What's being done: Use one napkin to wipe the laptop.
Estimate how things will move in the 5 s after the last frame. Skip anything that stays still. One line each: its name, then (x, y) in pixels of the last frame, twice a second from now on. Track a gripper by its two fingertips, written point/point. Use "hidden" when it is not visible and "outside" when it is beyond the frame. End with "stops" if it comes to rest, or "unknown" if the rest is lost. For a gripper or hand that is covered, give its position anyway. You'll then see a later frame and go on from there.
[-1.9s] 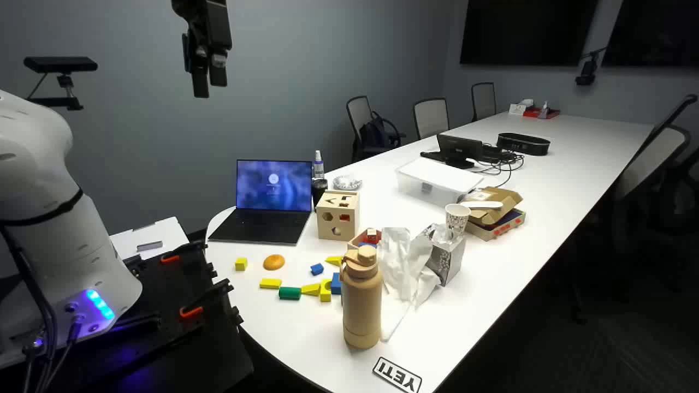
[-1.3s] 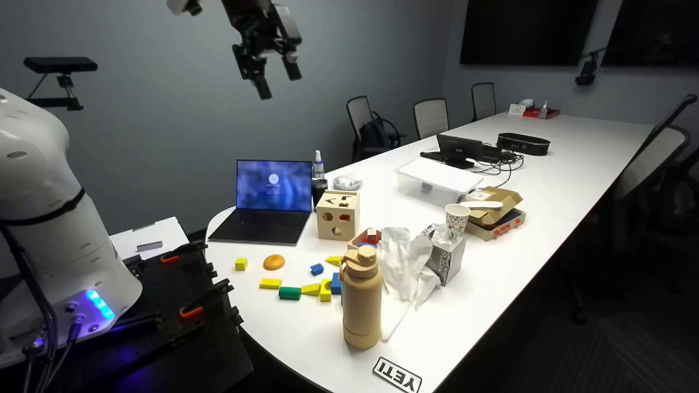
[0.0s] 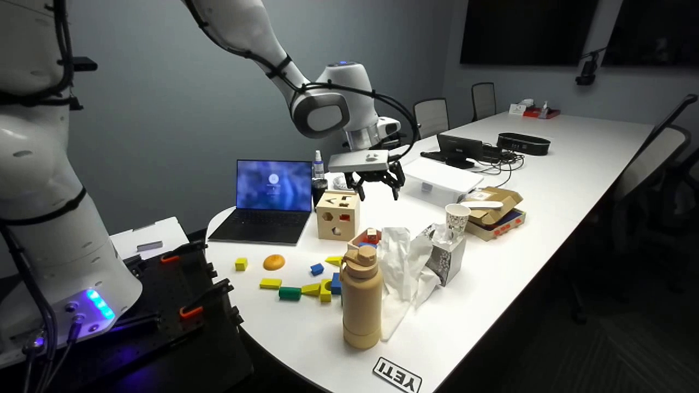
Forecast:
white paper napkin: (395, 255) (395, 255) (395, 255) (396, 258) (397, 261) (393, 253) (378, 225) (364, 196) (335, 170) (308, 155) (295, 150)
gripper: (396, 197)/(365, 199) (413, 223)/(382, 223) (415, 236)/(385, 234) (418, 245)/(388, 242) (413, 255)/(392, 252) (403, 256)/(399, 255) (404, 236)/(404, 236) (381, 188)/(380, 188) (335, 153)/(334, 153) (309, 143)/(309, 143) (297, 146)/(296, 146)

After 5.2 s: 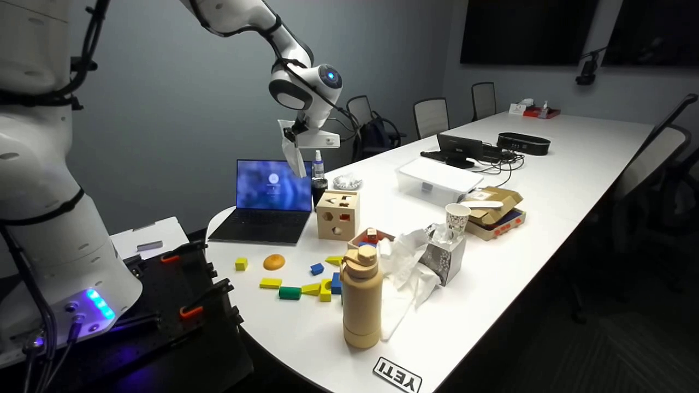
white paper napkin: (292, 148) (288, 154) (278, 162) (275, 168) (272, 175) (272, 178) (271, 181) (274, 184) (284, 187) (289, 182) (288, 174)
gripper: (298, 146)/(297, 146) (295, 151)/(294, 151) (283, 161)/(282, 161) (282, 166)/(281, 166) (281, 172)/(281, 172) (284, 173)/(283, 173) (282, 174)/(281, 173) (279, 175)/(279, 175) (289, 176)/(288, 175) (298, 177)/(298, 177) (288, 168)/(288, 168)

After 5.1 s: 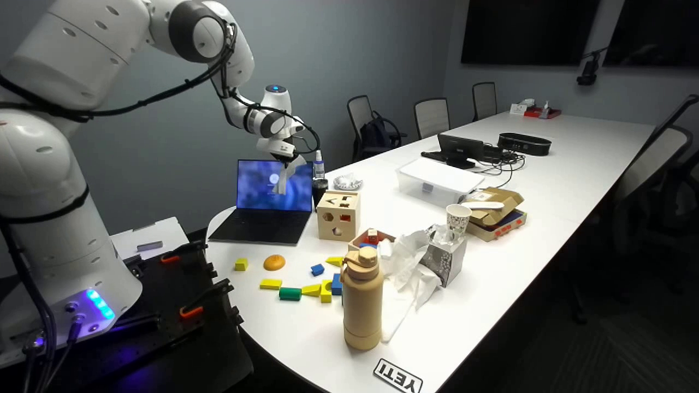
white paper napkin: (288, 172) (273, 174) (262, 176) (248, 172) (250, 173) (259, 176) (265, 177) (269, 175) (267, 172) (261, 169) (258, 171)
gripper: (287, 166)/(286, 166) (276, 165)/(276, 165) (266, 166)/(266, 166) (251, 159)/(251, 159) (253, 163)/(253, 162) (266, 167)/(265, 167) (272, 167)/(272, 167) (277, 166)/(276, 166) (273, 160)/(272, 160) (266, 157)/(266, 157) (264, 161)/(264, 161)

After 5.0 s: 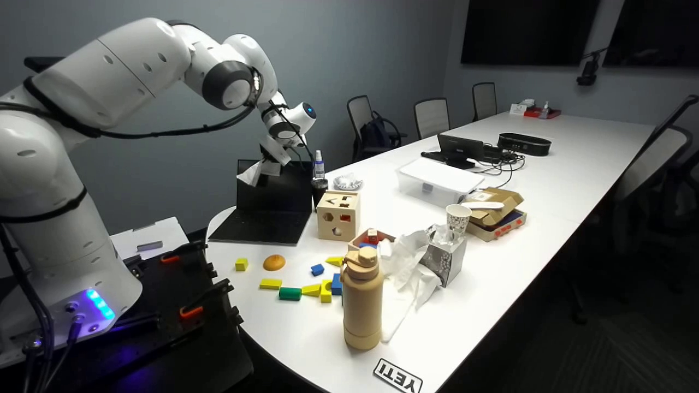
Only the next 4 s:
white paper napkin: (258, 171) (260, 171) (267, 155) (294, 150) (326, 152) (343, 181) (362, 198) (381, 214) (398, 228)
gripper: (264, 161)/(264, 161) (267, 162)/(267, 162) (265, 148)/(265, 148) (288, 132)/(288, 132) (324, 143)/(323, 143) (343, 171)/(342, 171) (367, 193)/(366, 192) (391, 209)/(391, 209) (397, 216)/(389, 212)

